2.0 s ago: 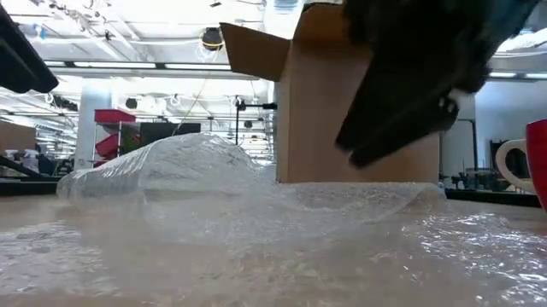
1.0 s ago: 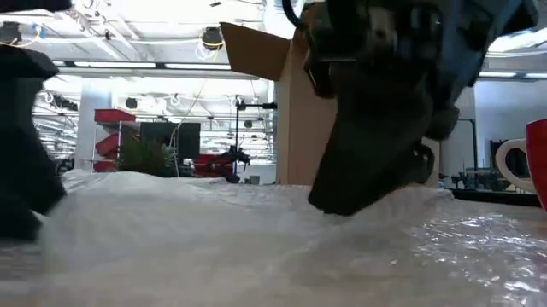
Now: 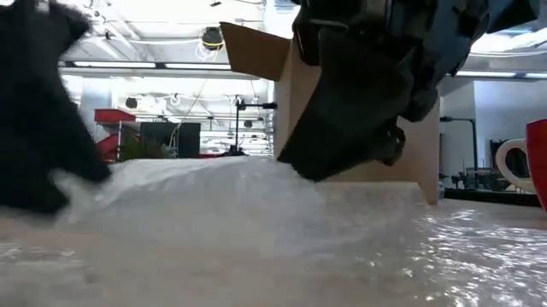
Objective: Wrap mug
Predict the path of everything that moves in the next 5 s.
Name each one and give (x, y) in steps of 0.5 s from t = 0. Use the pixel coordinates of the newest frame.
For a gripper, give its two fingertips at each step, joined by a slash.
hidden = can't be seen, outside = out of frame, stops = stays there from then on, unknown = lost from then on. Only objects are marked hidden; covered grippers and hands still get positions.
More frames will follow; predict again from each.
bubble wrap sheet: (265, 229) (250, 218) (258, 223) (264, 227) (268, 229) (265, 229) (258, 201) (251, 146) (249, 150) (255, 156) (291, 157)
left gripper: (106, 176)/(65, 205) (95, 76)/(63, 82) (107, 154)/(75, 174) (116, 181)/(84, 206) (120, 187)/(89, 214) (132, 170)/(103, 190) (141, 150)/(115, 164) outside outside outside outside
right gripper: (280, 160)/(309, 178) (282, 144)/(293, 153) (270, 140)/(283, 176) (287, 153)/(307, 183) (313, 169)/(341, 183) (331, 177)/(355, 183) (338, 177)/(356, 182) outside outside outside (426, 44)/(432, 50)

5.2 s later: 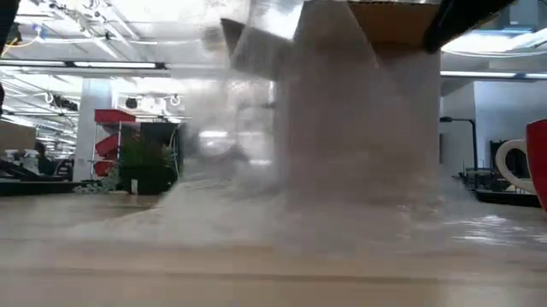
bubble wrap sheet: (312, 153) (328, 147) (319, 149) (299, 154) (281, 160) (275, 168) (266, 173) (267, 185) (282, 211) (295, 233) (295, 238)
left gripper: outside outside outside outside outside outside outside (183, 9)/(178, 12) (184, 7)/(179, 14) (181, 26)/(175, 35) (165, 128)/(151, 132)
right gripper: (426, 44)/(432, 50) (403, 154)/(418, 159) (378, 199)/(394, 205) (351, 215)/(366, 223) (355, 209)/(369, 217) (484, 114)/(495, 119) (500, 174)/(527, 182) (487, 244)/(526, 255) (489, 244)/(526, 254) (489, 242)/(521, 252) (477, 237)/(497, 243)

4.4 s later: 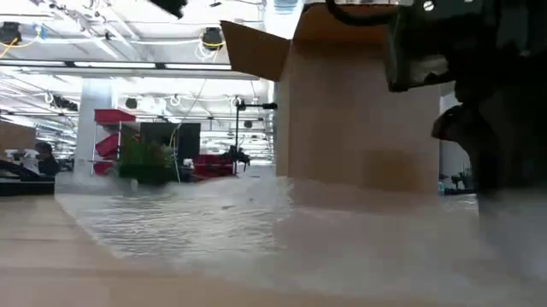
bubble wrap sheet: (295, 232) (295, 237) (299, 240) (310, 240) (285, 245) (278, 246) stops
left gripper: (185, 5)/(179, 16) (168, 107)/(156, 112) (174, 134)/(159, 153) (155, 129)/(148, 139) (145, 176)/(137, 179) (142, 136)/(135, 141) (130, 103)/(124, 110) (103, 108)/(97, 115) (108, 107)/(101, 114) stops
right gripper: (491, 243)/(526, 253) (480, 238)/(501, 245) (467, 233)/(477, 238) (513, 229)/(529, 237) (480, 223)/(500, 227) outside outside outside outside outside (545, 132)/(545, 141)

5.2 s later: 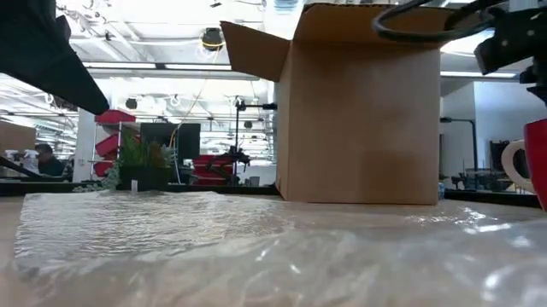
bubble wrap sheet: (278, 246) (278, 246) (301, 238) (327, 228) (322, 240) (325, 241) (316, 243) stops
red mug with white handle: (538, 165) (533, 125) (502, 138) (521, 129) (466, 94) (381, 138) (372, 139) stops
left gripper: (108, 107)/(101, 114) (23, 71)/(18, 76) (65, 146)/(59, 152) (120, 171)/(113, 178) (125, 175)/(119, 181) (113, 197)/(106, 201) (101, 141)/(95, 147) (80, 84)/(74, 92) (77, 104)/(65, 111) (76, 108)/(67, 115) (76, 109)/(67, 117)
right gripper: (545, 132)/(545, 141) (543, 82)/(545, 87) (535, 99)/(542, 106) outside outside (391, 98)/(394, 106) (346, 53)/(356, 60) outside outside (383, 13)/(391, 33) (393, 54)/(404, 67)

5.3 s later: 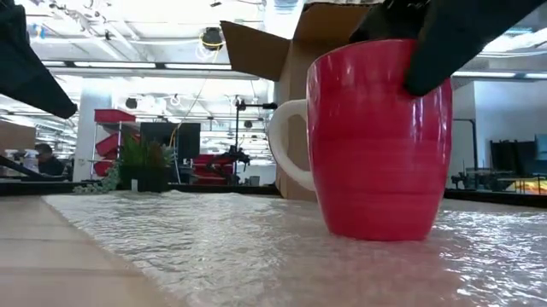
bubble wrap sheet: (316, 243) (316, 243) (320, 241) (318, 240) (318, 240) (321, 239) (314, 231) (294, 199) (294, 161) (291, 153) (297, 152)
red mug with white handle: (373, 139) (311, 84) (318, 142) (309, 143) stops
left gripper: (75, 110)/(67, 118) (79, 121)/(70, 128) (78, 127)/(68, 134) (80, 127)/(68, 134) (68, 189)/(53, 193) (71, 189)/(47, 193) (70, 165)/(48, 166) (111, 54)/(103, 55) outside outside outside
right gripper: (400, 85)/(414, 92) (313, 32)/(317, 39) (320, 94)/(324, 104) (297, 46)/(320, 41) outside outside outside outside outside outside outside

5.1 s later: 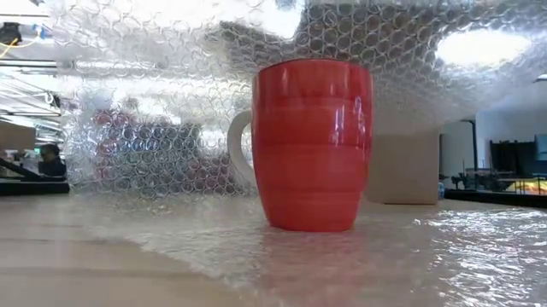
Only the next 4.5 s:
bubble wrap sheet: (299, 152) (286, 166) (292, 170) (297, 173) (299, 175) (284, 172) (279, 171) (282, 162) (293, 153) (338, 149)
red mug with white handle: (309, 143) (309, 143) (309, 143) (309, 143) (309, 143) (309, 143) (309, 143) (312, 143) (322, 143) (344, 140)
right gripper: outside outside outside (412, 27)/(444, 32) (443, 66)/(462, 70) (415, 122)/(426, 127) (393, 154)/(403, 159) (422, 154)/(433, 159) (457, 149)/(470, 153) (509, 153)/(523, 156)

